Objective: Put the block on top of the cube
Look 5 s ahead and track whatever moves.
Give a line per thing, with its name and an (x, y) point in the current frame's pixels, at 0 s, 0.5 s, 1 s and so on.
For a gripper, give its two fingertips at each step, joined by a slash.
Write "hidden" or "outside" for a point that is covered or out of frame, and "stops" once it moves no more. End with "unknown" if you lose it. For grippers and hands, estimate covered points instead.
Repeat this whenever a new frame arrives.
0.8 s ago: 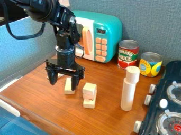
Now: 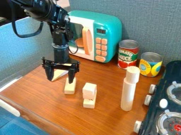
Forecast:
rectangular wooden block: (70, 86) (70, 86) (69, 86) (65, 85) (58, 81) (63, 74) (75, 64) (88, 55) (86, 67) (82, 81) (79, 79)
black robot gripper: (50, 81)/(70, 83) (56, 85)/(77, 83) (57, 91)/(76, 89) (55, 88)/(72, 87) (50, 83)/(66, 83) (56, 75)/(71, 76) (68, 65)/(84, 68) (81, 54)/(97, 60) (80, 66)/(94, 72) (76, 80)/(89, 85) (73, 78)/(87, 83)

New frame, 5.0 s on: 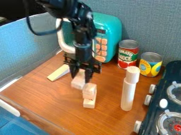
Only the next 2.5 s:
rectangular wooden block: (79, 79) (83, 77) (87, 79) (85, 82) (85, 84) (86, 85)
black robot gripper: (73, 78)/(87, 83) (77, 76)/(90, 81) (81, 79)/(94, 83) (80, 82)/(93, 86) (78, 84)/(93, 88) (77, 85)/(96, 89)

